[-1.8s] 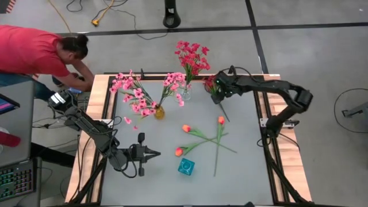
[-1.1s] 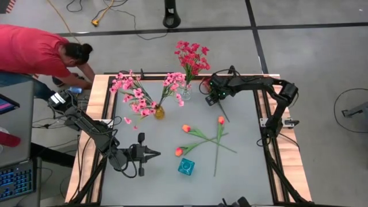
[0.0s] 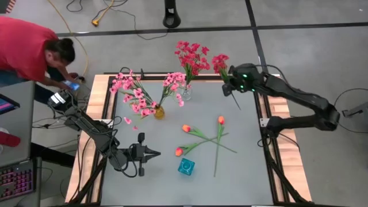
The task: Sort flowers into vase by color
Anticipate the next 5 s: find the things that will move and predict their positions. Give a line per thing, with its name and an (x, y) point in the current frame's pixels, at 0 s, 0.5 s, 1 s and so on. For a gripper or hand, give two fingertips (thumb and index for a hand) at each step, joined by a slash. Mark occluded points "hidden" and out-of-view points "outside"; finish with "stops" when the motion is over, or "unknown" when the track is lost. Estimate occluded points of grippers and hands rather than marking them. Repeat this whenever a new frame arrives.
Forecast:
red flower sprig: (224, 74) (225, 70) (217, 72) (208, 75) (200, 76) (195, 74) (193, 73) (191, 73) stops
smartphone with lit screen: (71, 85) (39, 64) (40, 66) (40, 68) (36, 71) (20, 78) (18, 79) (15, 80) (42, 85) (64, 126) (67, 94)
hand on the left: (68, 86)/(71, 90) (39, 69)/(41, 74) (30, 68)/(34, 73) (21, 68)/(27, 72) (13, 69)/(20, 74) (8, 77)/(14, 82) (9, 74)/(12, 80) (9, 71)/(11, 78) (33, 81)/(37, 86) (63, 116)/(60, 121) (62, 94)/(63, 98)
hand on the right: (72, 81)/(78, 82) (36, 62)/(41, 62) (35, 61)/(43, 62) (34, 60)/(44, 63) (29, 61)/(41, 65) (13, 71)/(25, 75) (14, 70)/(24, 75) (15, 69)/(24, 75) (38, 74)/(46, 79) outside (14, 81)/(20, 82)
robot's right gripper: (224, 82)/(225, 82) (223, 80)/(223, 80) (219, 87)/(219, 86) (204, 86)/(205, 85) (192, 79)/(192, 78) (187, 77)/(187, 76) (187, 76)/(187, 75) (186, 77)/(186, 76) (185, 78)/(185, 78) stops

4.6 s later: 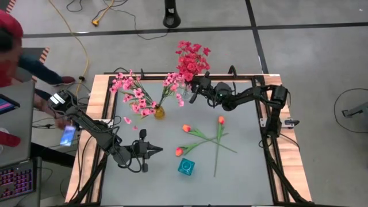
red flower sprig: (189, 73) (189, 75) (190, 79) stops
smartphone with lit screen: (68, 136) (67, 84) (63, 126) (63, 151) (65, 162) stops
hand on the left: (69, 124)/(64, 129) (60, 87)/(63, 90) (61, 118)/(59, 124) (60, 135)/(58, 141) (60, 141)/(60, 147) outside outside outside outside outside outside
hand on the right: outside (14, 81)/(20, 82) outside outside outside (28, 28)/(33, 32) outside outside outside outside outside
robot's left gripper: (163, 149)/(163, 149) (163, 149)/(163, 149) (163, 149)/(163, 149) (163, 149)/(163, 149) (163, 149)/(163, 150) (163, 150)/(163, 150) (163, 150)/(163, 150) (163, 150)/(163, 150) (162, 143)/(162, 143) (158, 139)/(158, 140) (149, 134)/(149, 134)
robot's right gripper: (184, 79)/(185, 78) (183, 81)/(186, 77) (181, 88)/(185, 82) (184, 90)/(188, 84) (193, 94)/(196, 88) (202, 99)/(206, 93) (211, 121)/(216, 117) (217, 132)/(222, 129) (218, 134)/(223, 131) stops

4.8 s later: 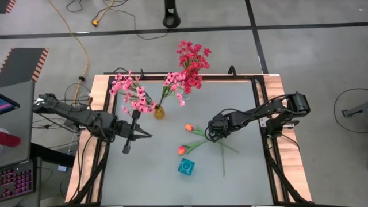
orange tulip: (221, 140) (223, 139) (222, 137) (211, 130) (200, 127) (195, 131) (197, 135) (195, 141) (194, 147) (196, 151) (198, 156)
robot's left gripper: (152, 136)/(152, 136) (147, 134)/(147, 134) (145, 134)/(145, 134) stops
robot's right gripper: (220, 134)/(223, 133) (221, 134)/(222, 133) (218, 131)/(219, 130) (205, 122)/(206, 121) (199, 128)/(199, 127) (193, 130)/(193, 129) (197, 137)/(197, 135) (194, 146)/(193, 145) (191, 148)/(191, 147) (191, 151)/(189, 146) (201, 148)/(198, 138)

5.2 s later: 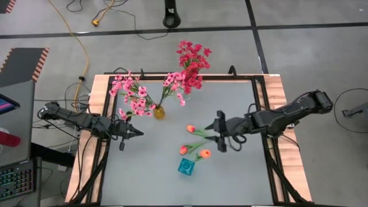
orange tulip: (201, 144) (201, 144) (201, 143) (203, 141) (205, 138) (208, 128) (209, 121) (207, 133) (204, 142) (200, 144) (196, 145)
robot's right gripper: (205, 138)/(205, 130) (204, 143)/(204, 135) (200, 148)/(199, 140) (199, 147)/(199, 143) (200, 144)/(200, 143) (212, 129)/(212, 128) (210, 114)/(210, 114) (198, 129)/(198, 128) (202, 141)/(202, 140) (196, 144)/(196, 143) (193, 148)/(192, 147)

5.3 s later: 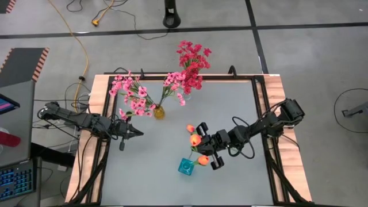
orange tulip: (194, 145) (191, 147) (188, 149) (186, 152) (189, 154) stops
orange tulip: (209, 137) (209, 137) (209, 137) (209, 137) (209, 137) (209, 137) (209, 137) (209, 137) (209, 136) (207, 132) (209, 125)
robot's right gripper: (192, 148)/(192, 148) (189, 150)/(189, 150) (187, 151)/(187, 150) (186, 156)/(184, 149) (195, 150)/(193, 139) (200, 135)/(202, 126) (201, 135)/(203, 127) (202, 136)/(204, 129) (203, 136)/(205, 133) (200, 133)/(200, 132) (204, 120)/(204, 120)

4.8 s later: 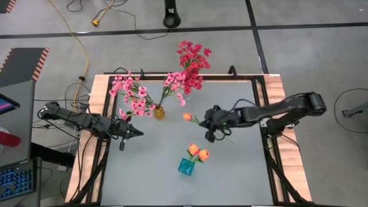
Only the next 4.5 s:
orange tulip: (198, 158) (198, 158) (198, 158) (198, 158) (197, 157) (195, 156) (193, 154) (188, 152) (183, 149) (182, 149)
orange tulip: (191, 154) (191, 154) (191, 154) (191, 154) (191, 154) (189, 154) (186, 154) stops
orange tulip: (205, 126) (215, 122) (221, 154) (214, 159) (207, 165) (200, 166) (194, 165) (190, 162) stops
robot's right gripper: (199, 126)/(200, 125) (212, 124)/(212, 123) (218, 153)/(218, 152) (212, 170)/(212, 170) (207, 174)/(207, 174) (196, 164)/(196, 163) (192, 166)/(192, 165) (190, 164)/(189, 161) (188, 164)/(186, 155) (198, 158)/(197, 148)

